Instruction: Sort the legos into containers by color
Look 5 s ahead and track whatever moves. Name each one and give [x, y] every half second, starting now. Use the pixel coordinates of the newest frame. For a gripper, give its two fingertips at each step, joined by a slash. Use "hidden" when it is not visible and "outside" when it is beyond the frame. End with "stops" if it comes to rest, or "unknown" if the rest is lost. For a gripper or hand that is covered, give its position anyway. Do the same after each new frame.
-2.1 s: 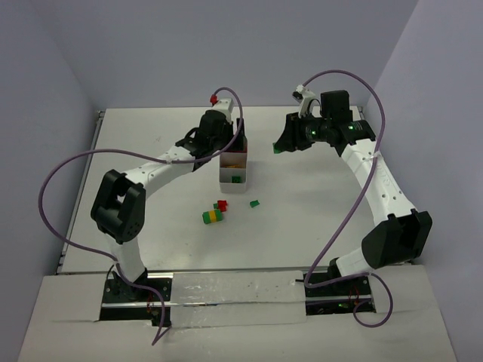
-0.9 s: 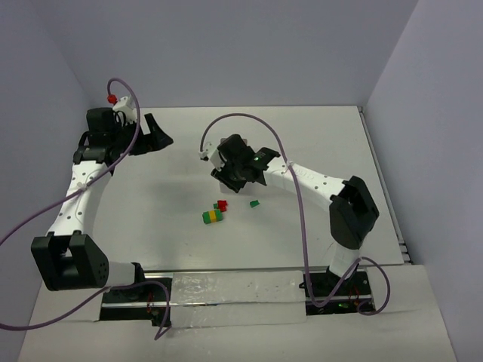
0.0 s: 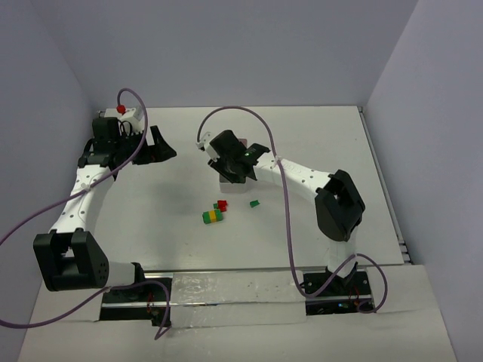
green lego brick: [218, 215] [218, 215] [218, 215] [218, 215] [218, 215] [218, 214] [221, 207] [230, 200] [234, 199] [235, 198] [246, 183]
yellow lego brick: [213, 216] [213, 216] [213, 216] [213, 216] [213, 216] [213, 216] [216, 209] [225, 203] [228, 201] [229, 200] [220, 207]
green lego brick: [207, 218] [207, 218] [207, 218] [207, 218] [207, 218] [207, 218] [211, 211] [219, 205] [223, 203] [224, 202] [215, 209]
robot's left gripper: [157, 155]/[175, 152] [155, 158]/[175, 158] [180, 190]/[193, 204] [198, 209]/[204, 226] [205, 209]/[208, 224] [208, 213]/[210, 221] [210, 203]/[212, 211] [220, 200]/[223, 209] [223, 199]/[226, 207] [222, 199]/[226, 207] [214, 205]/[217, 213]
robot's right gripper: [229, 175]/[234, 168] [228, 180]/[238, 167] [239, 163]/[259, 147] [263, 165]/[283, 154] [262, 167]/[282, 156] [261, 167]/[282, 156] [247, 187]/[263, 180] [234, 194]/[244, 193] [231, 198]/[236, 198] [233, 197]/[236, 198] [245, 183]/[248, 184]

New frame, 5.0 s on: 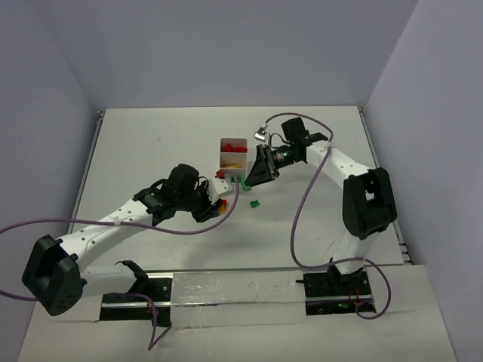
green lego brick: [246, 185] [246, 164] [234, 172] [235, 177] hidden [236, 179] hidden hidden hidden [236, 179] [236, 179]
yellow lego brick: [221, 208] [207, 194] [200, 188] [199, 187] [199, 186] [199, 187] [201, 180] [208, 184] [211, 184] [227, 169] hidden
green lego brick: [216, 210] [203, 197] [196, 192] [196, 192] [195, 191] [195, 191] [196, 184] [203, 188] [206, 188] [203, 195] [203, 196]
robot's left gripper: [215, 206]/[218, 214] [201, 195]/[207, 202] [195, 189]/[200, 194] [194, 188]/[200, 193] [193, 188]/[199, 192] [194, 188]/[200, 193] [195, 180]/[200, 186] [202, 184]/[207, 190] [205, 184]/[210, 190] [204, 187]/[208, 194] [201, 191]/[206, 197]
robot's right gripper: [245, 184]/[247, 185] [247, 153]/[253, 151] [227, 171]/[233, 165] [229, 176]/[234, 170] [225, 181]/[234, 171] [220, 178]/[233, 166] [211, 185]/[222, 184] [206, 185]/[213, 187] [208, 187]/[212, 188] [219, 176]/[223, 178] [233, 167]/[240, 164]

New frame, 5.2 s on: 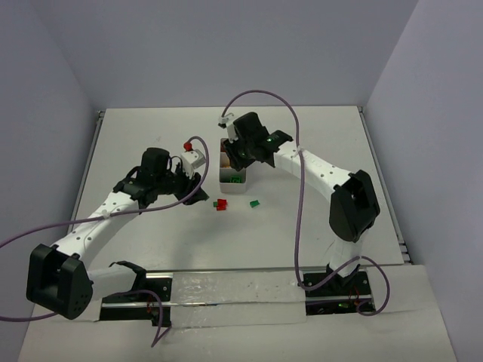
green lego brick: [203, 195] [206, 194] [206, 192] [207, 190] [214, 184] [224, 176] stops
robot's left gripper: [202, 190]/[207, 196] [203, 188]/[209, 193] [204, 187]/[209, 192] [204, 187]/[210, 192] [211, 175]/[217, 180] [220, 167]/[227, 172] [223, 168]/[230, 172] [221, 162]/[233, 169] [191, 146]/[202, 152] [192, 162]/[200, 169] [192, 164]/[199, 171]
robot's right gripper: [233, 165]/[240, 160] [236, 157]/[243, 152] [231, 162]/[238, 156] [225, 168]/[241, 154] [243, 152]/[265, 140] [275, 152]/[299, 144] [273, 152]/[297, 144] [273, 153]/[297, 145] [267, 186]/[279, 174] [252, 209]/[254, 193] [255, 214]/[252, 197]

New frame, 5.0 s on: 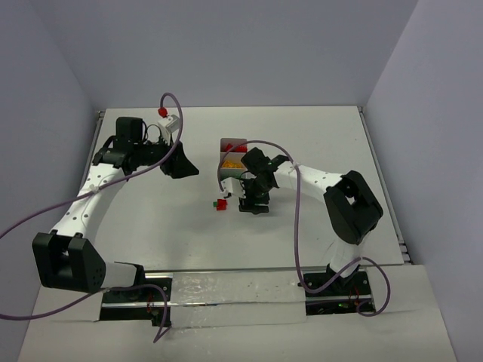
small green lego piece: [254, 204] [254, 204] [254, 203] hidden hidden hidden [235, 179] [235, 179] hidden hidden hidden
robot's left gripper: [192, 164]/[199, 171] [192, 166]/[199, 172] [191, 166]/[198, 172] [185, 166]/[192, 170] [183, 166]/[191, 171] [181, 168]/[189, 173] [184, 181]/[190, 187] [210, 191]/[213, 198] [218, 195]/[222, 204] [220, 198]/[222, 207] [221, 200]/[223, 205]
robot's right gripper: [255, 214]/[252, 197] [255, 213]/[251, 200] [253, 207]/[252, 204] [236, 179]/[236, 176] [230, 174]/[230, 170] [228, 177]/[228, 167] [231, 179]/[232, 169] [258, 176]/[266, 163] [259, 178]/[270, 162] stops

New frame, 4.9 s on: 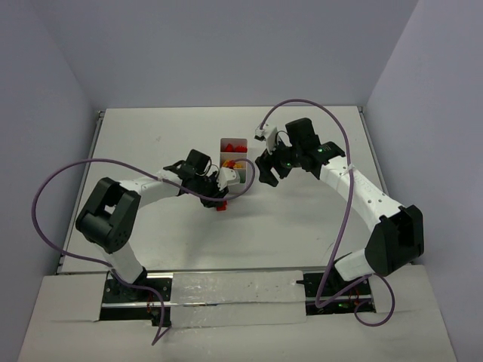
small green lego piece: hidden hidden hidden [215, 170] [199, 152] [189, 148] [189, 148] [190, 149] [197, 156] [219, 150] hidden
small red lego piece: [222, 202] [224, 203] [223, 185] [216, 164] [198, 145] [187, 141] [186, 140] [186, 140] [180, 136] [191, 140] [199, 140]
robot's left gripper: [221, 199]/[223, 205] [223, 202]/[224, 205] [222, 186]/[224, 189] [212, 162]/[216, 162] [192, 146]/[196, 144] [184, 143]/[188, 141] [185, 143]/[188, 141] [185, 144]/[189, 142] [176, 137]/[180, 135] [189, 141]/[193, 141] [197, 141]/[200, 141]
robot's right gripper: [260, 179]/[271, 164] [260, 179]/[270, 164] [257, 178]/[268, 167] [240, 164]/[250, 162] [209, 147]/[218, 147] [192, 148]/[202, 148] [186, 151]/[195, 152] [188, 151]/[190, 152] [196, 161]/[198, 161] [219, 156]/[220, 155] [252, 176]/[253, 175]

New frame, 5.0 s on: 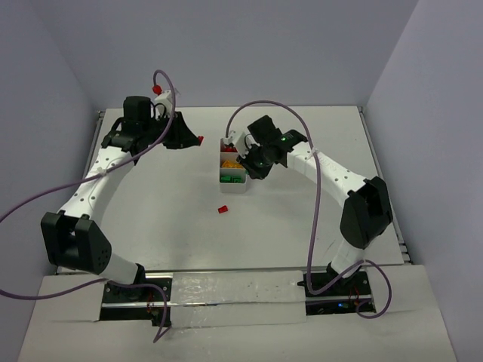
small red lego piece: [199, 140] [198, 140] [191, 136] [192, 138] [212, 148] [219, 148] [225, 147] stops
robot's left gripper: [197, 141]/[200, 141] [196, 142]/[199, 142] [189, 136]/[191, 136] [189, 139]/[192, 138] [209, 149]/[212, 149] [223, 142]/[226, 143] [221, 139]/[231, 143] [217, 151]/[225, 156] [218, 198]/[225, 206] [220, 205]/[227, 214] [223, 207]/[228, 215]
robot's right gripper: [252, 176]/[253, 175] [246, 174]/[247, 172] [240, 176]/[241, 173] [238, 182]/[242, 167] [258, 150]/[275, 131] [275, 152]/[295, 138] [274, 151]/[294, 138] [271, 158]/[290, 145] [275, 156]/[295, 144] stops

